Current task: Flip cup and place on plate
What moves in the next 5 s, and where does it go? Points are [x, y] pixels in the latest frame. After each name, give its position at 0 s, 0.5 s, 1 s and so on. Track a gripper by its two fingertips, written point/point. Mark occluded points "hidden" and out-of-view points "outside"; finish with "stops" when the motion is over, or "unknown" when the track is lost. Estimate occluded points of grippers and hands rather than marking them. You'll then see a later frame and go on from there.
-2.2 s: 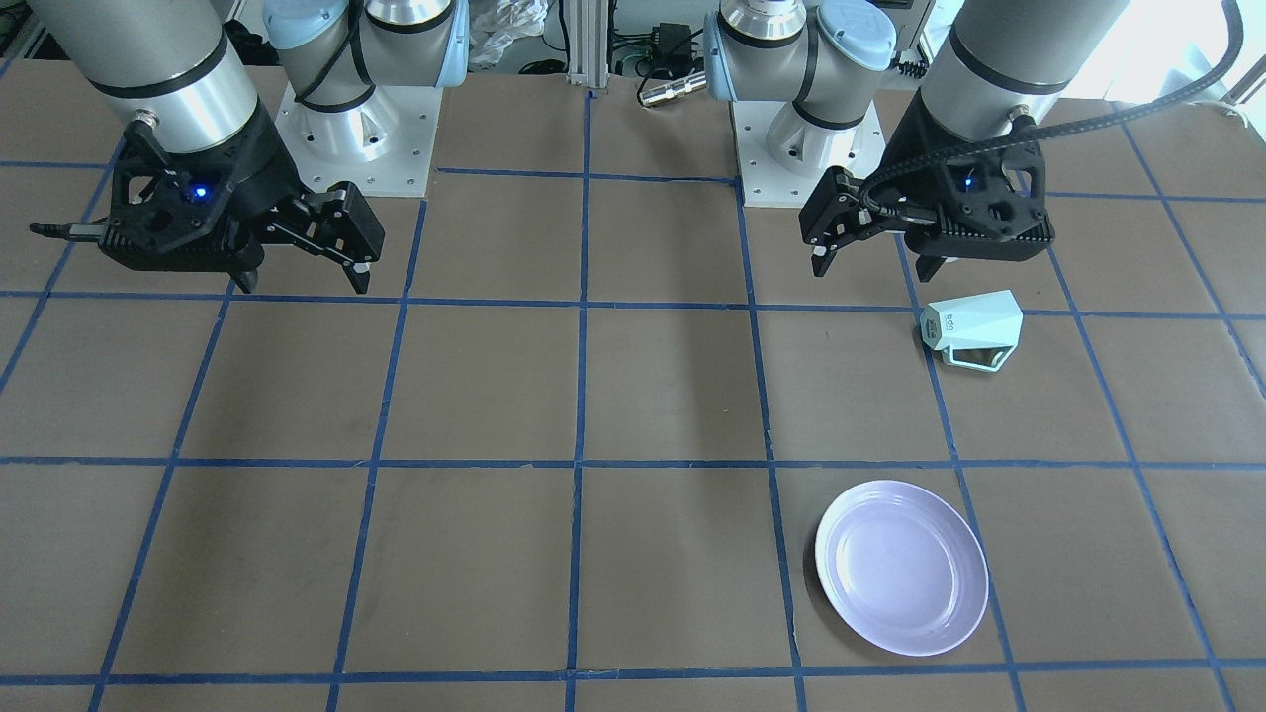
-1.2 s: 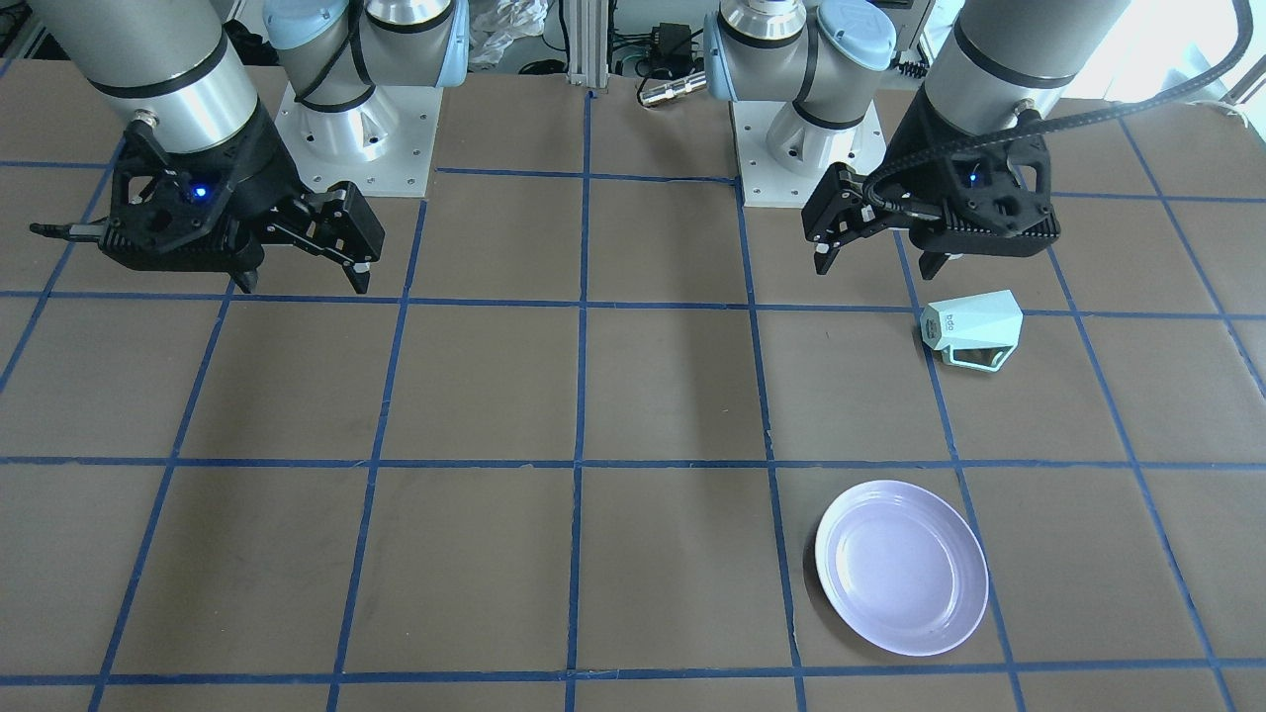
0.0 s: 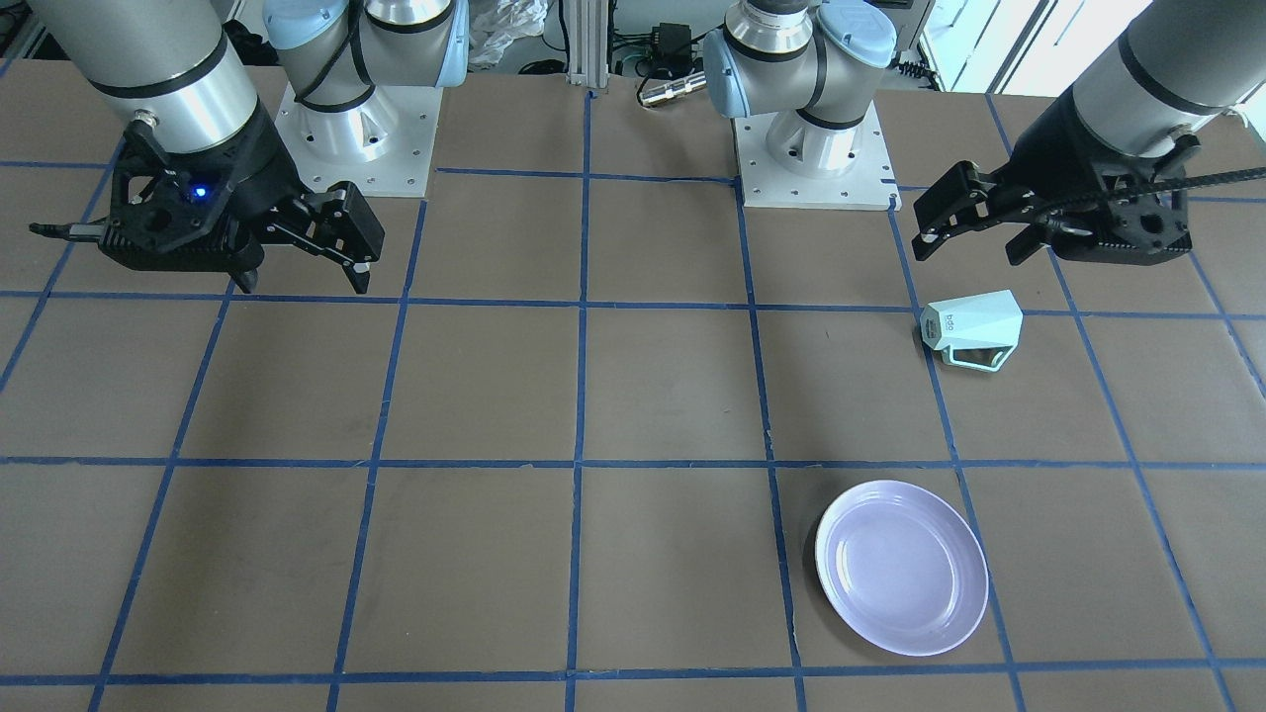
mint green faceted cup: [971, 328] [971, 328] [971, 328] [971, 328] [971, 328] [971, 328] [971, 328] [969, 325] [974, 322] [998, 323] [1019, 339]
robot's left gripper: [1005, 258]/[919, 254] [1057, 250]/[987, 237] [1100, 262]/[1051, 235] [1101, 292]/[1067, 255] [1071, 328]/[1049, 293] [1027, 330]/[1018, 296] [997, 320]/[1000, 290] [977, 309]/[981, 294] [982, 300]/[982, 299] [1014, 300]/[1014, 299] [1031, 310]/[1030, 309]

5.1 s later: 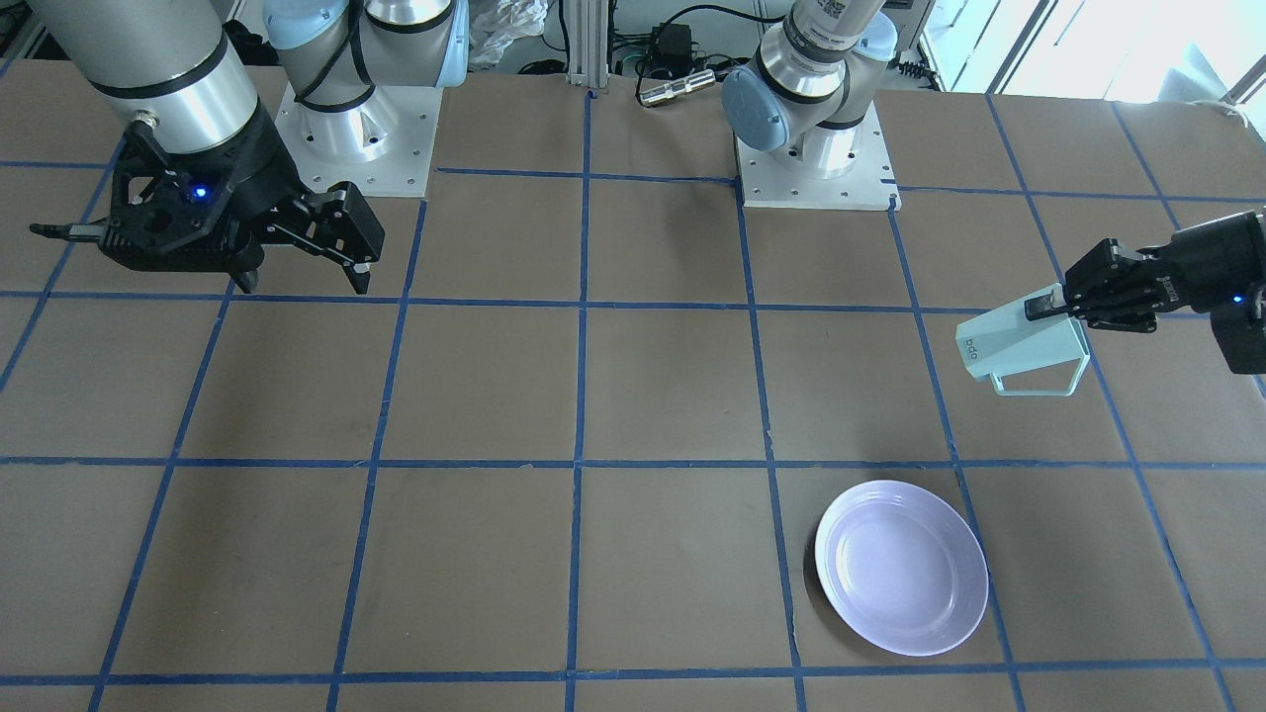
mint green faceted cup: [1023, 342] [988, 424] [953, 505] [938, 530] [928, 539] stops
robot's left gripper: [1025, 316]/[1024, 314] [973, 385]/[970, 383] [935, 472]/[932, 470] [916, 509]/[913, 508] [896, 522]/[894, 520] [911, 533]/[875, 513] [949, 504]/[868, 464] [947, 386]/[854, 356] [922, 283]/[823, 266] [882, 236]/[783, 224] [875, 232]/[775, 221]

